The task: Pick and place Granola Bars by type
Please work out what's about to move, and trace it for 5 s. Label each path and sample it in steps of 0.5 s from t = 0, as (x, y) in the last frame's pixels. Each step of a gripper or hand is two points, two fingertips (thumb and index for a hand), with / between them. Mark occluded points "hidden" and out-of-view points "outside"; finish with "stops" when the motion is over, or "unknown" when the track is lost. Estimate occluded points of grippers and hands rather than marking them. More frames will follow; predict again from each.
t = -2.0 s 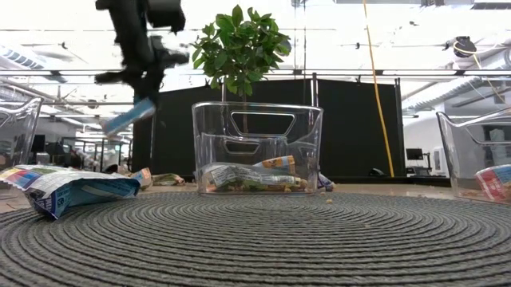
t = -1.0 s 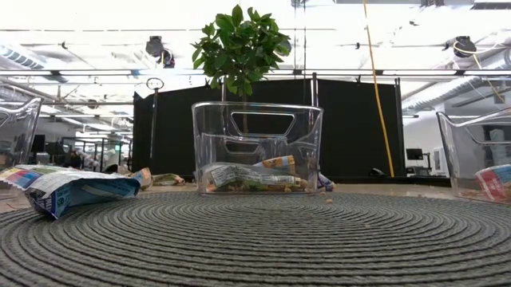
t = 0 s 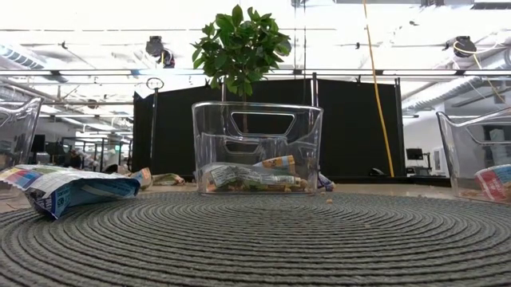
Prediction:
robot's left gripper: outside outside outside outside outside (210, 50)/(215, 15) (217, 66)/(222, 29) (218, 61)/(221, 25) (220, 58)/(224, 21) stops
robot's right gripper: outside outside outside outside outside (502, 35)/(502, 35) outside outside outside outside outside/(418, 13)

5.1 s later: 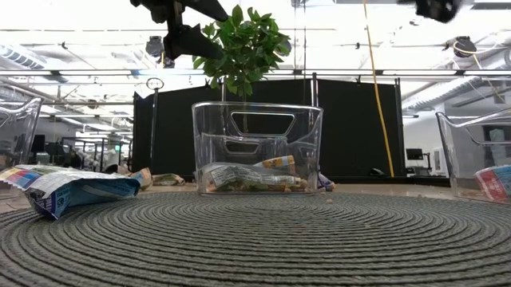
blue and purple granola bar: (319, 181) (319, 181) (319, 181) (319, 181) (319, 181) (319, 181) (319, 181) (319, 181) (319, 181) (323, 176) (337, 150)
robot's left gripper: (222, 56)/(225, 19) (221, 57)/(226, 18) (220, 65)/(234, 27) (224, 62)/(232, 24) (223, 61)/(230, 20) (223, 59)/(228, 17) (221, 55)/(224, 9) (220, 51)/(219, 1) (219, 50)/outside (219, 50)/outside (231, 47)/outside
robot's right gripper: outside outside (305, 6)/(313, 16) (305, 75)/(325, 82) (310, 109)/(334, 114) (315, 126)/(341, 131) (307, 158)/(336, 164) (299, 171)/(326, 179) (304, 173)/(321, 178) (312, 175)/(315, 175) (324, 149)/(324, 149)

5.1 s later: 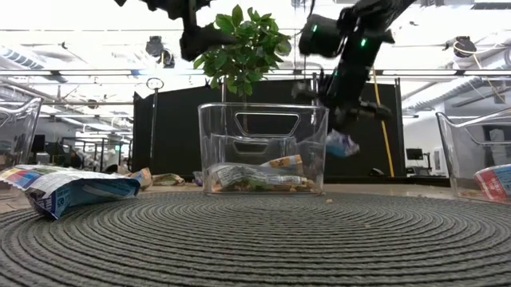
robot's left gripper: (238, 40)/outside outside outside outside outside outside outside outside outside outside outside
robot's right gripper: (323, 136)/(323, 136) (314, 65)/(314, 65) outside outside outside outside outside outside outside outside outside

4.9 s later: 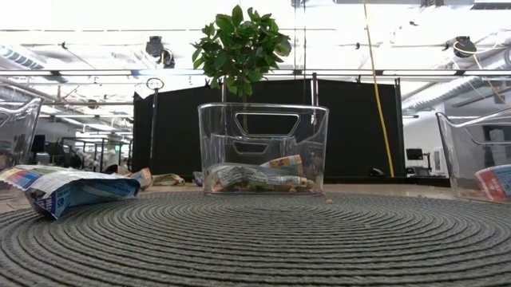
blue and purple granola bar: hidden hidden hidden hidden (19, 51) (2, 96) hidden hidden (7, 144) (19, 143) (13, 160)
clear plastic bin: (13, 148) (13, 148) (13, 148) (13, 148) (13, 148) (12, 147) (10, 141) (9, 136) (14, 142) (24, 148) (28, 149)
robot's left gripper: outside outside outside (21, 12)/(18, 10) outside outside outside outside outside outside outside

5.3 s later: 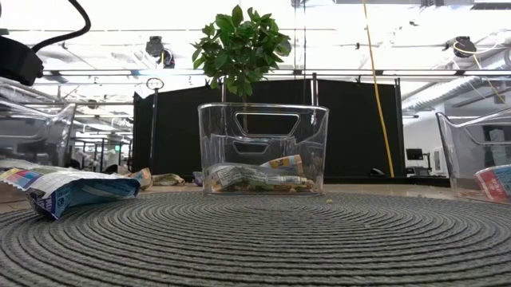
robot's left gripper: outside outside (80, 44)/(37, 2) outside outside outside (179, 12)/outside (179, 13)/outside (180, 15)/outside (180, 59)/(130, 50) (167, 91)/(103, 90)
robot's right gripper: outside outside outside outside outside/(351, 5) outside/(352, 20) (359, 2)/(353, 25) (369, 31)/(362, 52) (390, 38)/(378, 60) (388, 64)/(382, 82) (388, 65)/(382, 83)

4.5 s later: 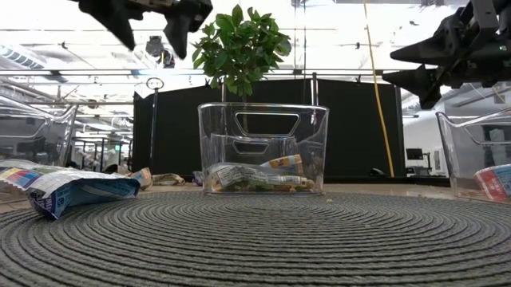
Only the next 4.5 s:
blue and purple granola bar: (70, 189) (70, 189) (70, 189) (68, 189) (66, 189) (79, 190) (163, 120) (190, 49) (173, 6) hidden
clear plastic bin: (31, 150) (30, 150) (30, 150) (21, 150) (14, 150) (16, 150) (20, 150) stops
human hand: outside outside outside outside outside outside outside (99, 162)/(95, 173) (124, 171)/(119, 180) outside
robot's left gripper: (180, 59)/(130, 50) (167, 91)/(103, 90) (142, 149)/(66, 147) (108, 180)/(17, 177) (120, 179)/(22, 184) (75, 178)/(56, 178) (177, 107)/(177, 107) (201, 29)/(200, 29) outside outside

